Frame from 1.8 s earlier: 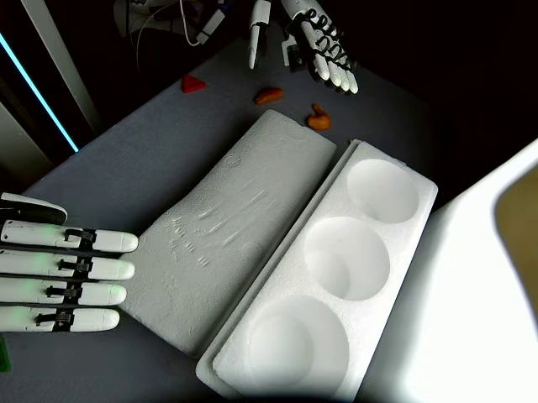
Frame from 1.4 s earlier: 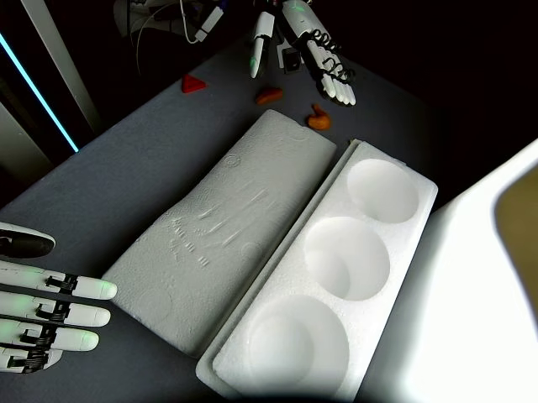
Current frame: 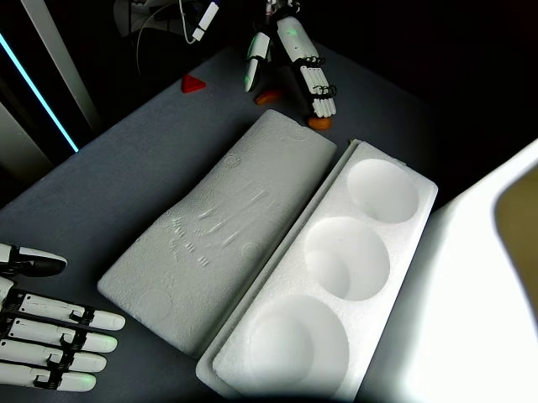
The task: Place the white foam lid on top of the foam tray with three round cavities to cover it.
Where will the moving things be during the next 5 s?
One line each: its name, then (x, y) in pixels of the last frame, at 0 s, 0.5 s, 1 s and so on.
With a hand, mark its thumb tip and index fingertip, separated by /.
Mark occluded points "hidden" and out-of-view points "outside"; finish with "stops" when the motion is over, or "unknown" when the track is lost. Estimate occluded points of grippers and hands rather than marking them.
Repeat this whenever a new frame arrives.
white foam lid: (223, 233) (223, 233) (222, 233) (222, 233) (220, 233) (215, 227) (208, 220) (223, 219) (269, 227) (303, 242) (321, 250)
left robot hand: (66, 264)/(125, 322) (81, 271)/(134, 333) (92, 277)/(140, 345) (103, 276)/(153, 342) (104, 272)/(151, 340) (88, 264)/(133, 340) (65, 253)/(108, 340) (69, 253)/(116, 352) (114, 272)/(172, 378) (145, 301)/(205, 399) (175, 308)/(233, 401)
right robot hand: (246, 92)/(321, 117) (246, 99)/(319, 124) (244, 104)/(318, 131) (242, 109)/(316, 135) (244, 108)/(317, 133) (244, 93)/(322, 114) (242, 71)/(329, 87) (254, 62)/(351, 69) (288, 71)/(396, 63) (310, 88)/(422, 79) (322, 103)/(431, 101)

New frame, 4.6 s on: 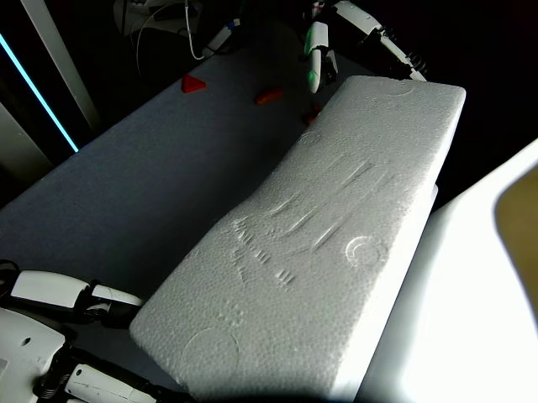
white foam lid: (309, 245) (324, 251) (330, 251) (333, 251) (337, 254) (353, 266) (355, 269) (343, 265) (338, 264) (342, 268) (341, 267)
left robot hand: (150, 307)/(210, 401) (182, 308)/(239, 401) (186, 310)/(245, 401) (188, 310)/(248, 401) (189, 313)/(249, 401) (189, 328)/(250, 401) (187, 333)/(249, 401) (179, 333)/(241, 401) (173, 337)/(234, 401) (169, 346)/(228, 401) (167, 349)/(226, 401)
right robot hand: (314, 92)/(426, 83) (324, 106)/(432, 106) (329, 108)/(434, 104) (335, 109)/(437, 104) (334, 113)/(440, 109) (344, 125)/(449, 124) (344, 132)/(441, 128) (336, 124)/(431, 123) (333, 123)/(426, 121) (337, 130)/(424, 123) (335, 131)/(420, 122)

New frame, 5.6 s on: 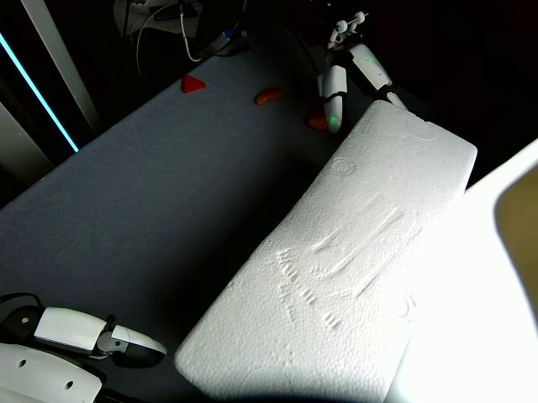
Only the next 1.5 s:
left robot hand: (166, 353)/(224, 401) (130, 307)/(192, 348) (94, 261)/(160, 293) (59, 216)/(129, 238)
right robot hand: (334, 133)/(415, 120) (313, 108)/(401, 106) (292, 83)/(387, 92) (271, 59)/(372, 77)

